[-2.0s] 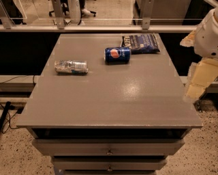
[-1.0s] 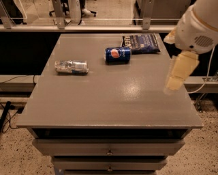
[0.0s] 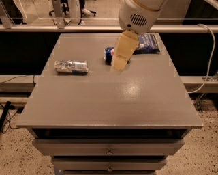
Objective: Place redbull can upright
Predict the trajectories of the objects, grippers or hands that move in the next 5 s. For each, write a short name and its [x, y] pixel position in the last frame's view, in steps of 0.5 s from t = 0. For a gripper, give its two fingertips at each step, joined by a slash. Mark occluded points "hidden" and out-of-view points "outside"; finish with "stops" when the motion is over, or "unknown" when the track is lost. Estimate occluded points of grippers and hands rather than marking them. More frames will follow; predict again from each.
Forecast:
silver Red Bull can: [72, 67] [72, 67] [72, 67] [72, 67] [72, 67] [72, 67] [72, 67] [72, 67] [72, 67] [74, 64] [76, 60]
robot gripper with yellow fingers: [115, 72]/[128, 27] [101, 69]/[123, 27] [78, 68]/[100, 29] [67, 69]/[91, 33] [55, 69]/[81, 37] [48, 70]/[75, 41] [51, 72]/[74, 45] [53, 75]/[72, 50] [57, 79]/[69, 57] [61, 72]/[67, 58] [62, 64]/[67, 52]

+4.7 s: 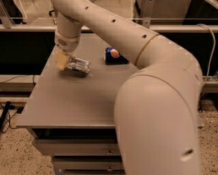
silver Red Bull can: [74, 63] [77, 59] [82, 56] [94, 53] [99, 50] [113, 39] [123, 39] [129, 44] [131, 49] [134, 54] [137, 59]
robot gripper with yellow fingers: [60, 69]/[66, 56] [62, 62]/[67, 49] [68, 56]/[72, 44] [81, 52]/[85, 39] [87, 50]/[91, 36] [101, 37]/[106, 24] [112, 36]/[117, 24] [120, 41]/[124, 29] [123, 46]/[127, 35] [127, 51]/[130, 40] [130, 56]/[133, 46]

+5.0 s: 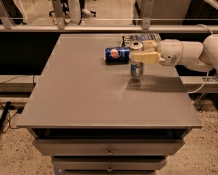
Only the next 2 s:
silver Red Bull can: [137, 59] [139, 62] [141, 63] [143, 64] [145, 64]
robot gripper with yellow fingers: [130, 56]/[133, 46] [133, 60]/[136, 49] [141, 63]/[143, 45] [152, 65]/[153, 38] [162, 67]/[162, 31]

